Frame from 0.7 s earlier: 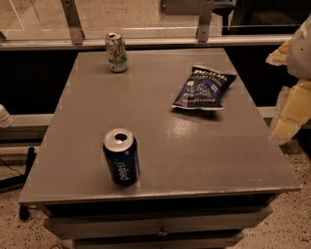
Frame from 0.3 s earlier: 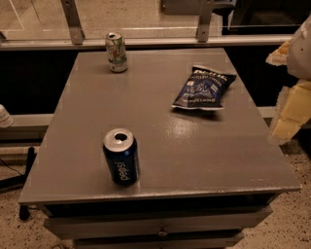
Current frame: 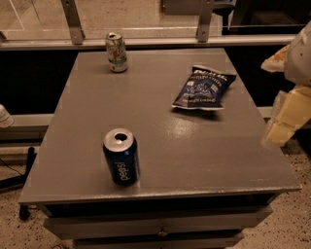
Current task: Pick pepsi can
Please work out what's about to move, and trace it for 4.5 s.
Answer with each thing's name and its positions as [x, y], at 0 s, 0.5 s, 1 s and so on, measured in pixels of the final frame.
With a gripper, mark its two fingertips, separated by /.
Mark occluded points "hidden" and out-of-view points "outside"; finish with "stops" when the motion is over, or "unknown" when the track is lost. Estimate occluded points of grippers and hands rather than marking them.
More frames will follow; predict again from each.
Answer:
blue pepsi can: [121, 157] [121, 157] [121, 157] [121, 157] [121, 157] [121, 157] [121, 157] [121, 157] [121, 158] [121, 145]
robot gripper: [262, 67]/[264, 144] [236, 94]/[236, 170] [210, 105]/[206, 183] [183, 109]/[176, 190] [156, 112]/[146, 197] [152, 116]/[140, 204] [136, 123]/[120, 209] [122, 130]/[107, 194] [115, 138]/[107, 174] [117, 126]/[109, 162]

